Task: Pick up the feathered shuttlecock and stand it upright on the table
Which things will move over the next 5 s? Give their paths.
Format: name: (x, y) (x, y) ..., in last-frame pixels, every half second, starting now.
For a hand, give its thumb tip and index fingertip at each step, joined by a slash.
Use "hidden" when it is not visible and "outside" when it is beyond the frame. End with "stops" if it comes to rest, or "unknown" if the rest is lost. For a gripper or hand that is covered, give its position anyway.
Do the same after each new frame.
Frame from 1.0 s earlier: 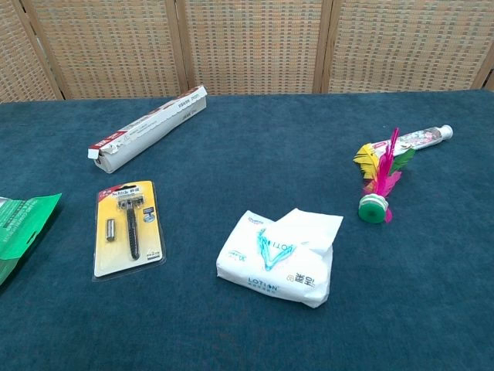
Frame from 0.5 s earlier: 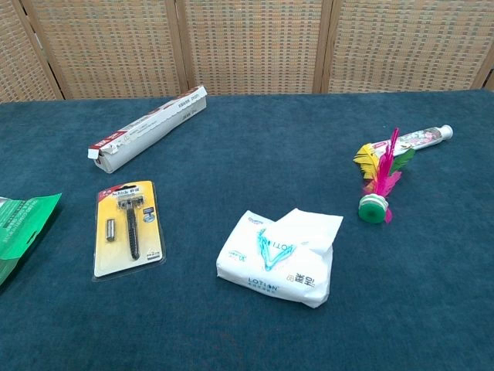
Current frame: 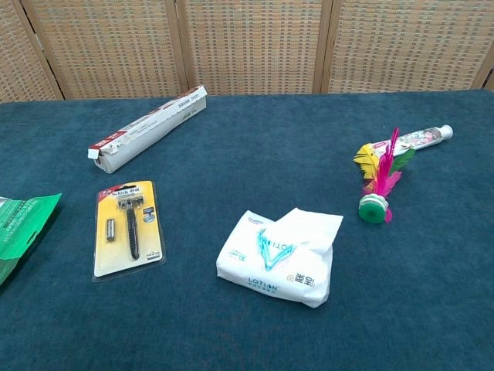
colorful feathered shuttlecock: (380, 178) (380, 178) (380, 178) (380, 178) (380, 178) (380, 178) (380, 178) (381, 179) (383, 180) (381, 174) (381, 163)
five-fingered robot hand: outside outside (478, 114)/(469, 78) (410, 124)/(400, 96) (402, 143)/(389, 121) (402, 151)/(388, 132) (398, 160)/(388, 143) (399, 165)/(391, 148) (399, 169)/(393, 155) (394, 162)/(388, 150) (394, 154)/(389, 142)

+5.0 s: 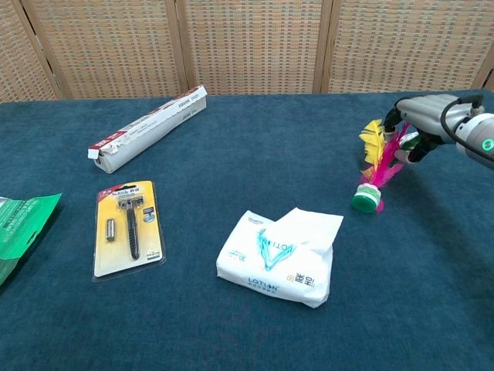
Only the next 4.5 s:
colorful feathered shuttlecock: (381, 163) (397, 107) (426, 95) (440, 101) (463, 104) (477, 115) (477, 133) (477, 135) stops
five-fingered robot hand: (394, 154)/(389, 142) (412, 101)/(410, 90) (445, 91)/(442, 81) (459, 99)/(456, 88) (472, 104)/(469, 92) outside outside outside outside outside

